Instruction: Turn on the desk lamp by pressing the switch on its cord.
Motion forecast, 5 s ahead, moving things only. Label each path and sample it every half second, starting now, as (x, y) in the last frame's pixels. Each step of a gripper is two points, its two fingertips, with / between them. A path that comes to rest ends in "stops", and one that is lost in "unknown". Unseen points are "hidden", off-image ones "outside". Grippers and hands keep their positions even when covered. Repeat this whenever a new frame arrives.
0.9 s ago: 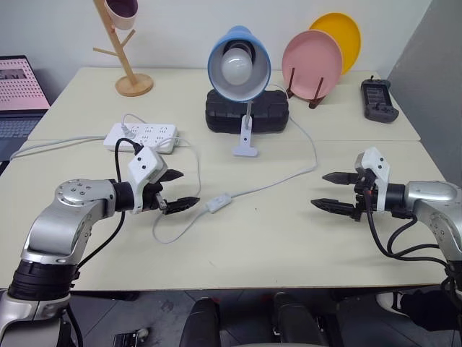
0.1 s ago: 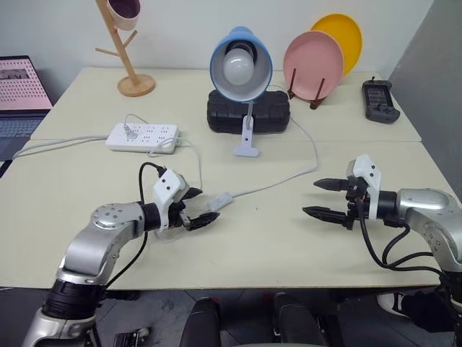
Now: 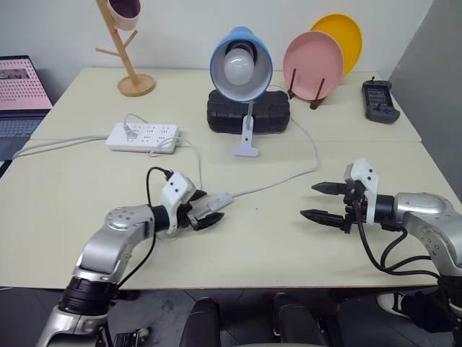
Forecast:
white inline cord switch: (220, 202) (223, 197) (226, 192) (227, 190) (229, 192) (231, 194) (231, 195) (230, 196) (244, 184) (260, 180) (267, 176)
left gripper: (207, 193)/(224, 214) (211, 193)/(223, 208) (214, 193)/(222, 202) (215, 195)/(219, 200) (220, 193)/(225, 200) (225, 192)/(231, 201) (226, 192)/(232, 202) (223, 193)/(230, 203) (234, 183)/(244, 193) (250, 178)/(259, 190) (257, 175)/(267, 187)
right gripper: (311, 187)/(300, 212) (312, 188)/(300, 212) (314, 188)/(301, 212) (314, 189)/(300, 213) (314, 188)/(300, 212) (313, 187)/(299, 211) (314, 188)/(300, 211) (314, 189)/(300, 212) (300, 192)/(287, 206) (278, 173)/(280, 190) (261, 165)/(270, 183)

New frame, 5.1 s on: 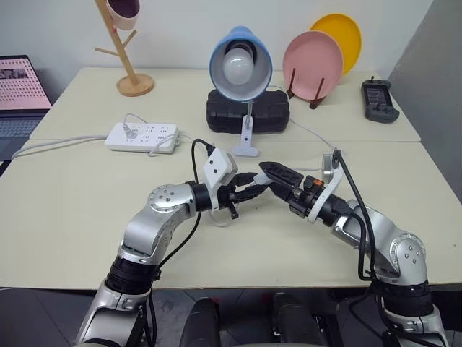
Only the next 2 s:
left gripper: (258, 174)/(268, 186) (260, 174)/(270, 186) (261, 174)/(270, 186) (261, 173)/(270, 185) (250, 173)/(258, 185)
right gripper: (258, 164)/(268, 183) (262, 168)/(270, 182) (264, 174)/(268, 181) (263, 173)/(268, 180) (279, 190)/(281, 194)

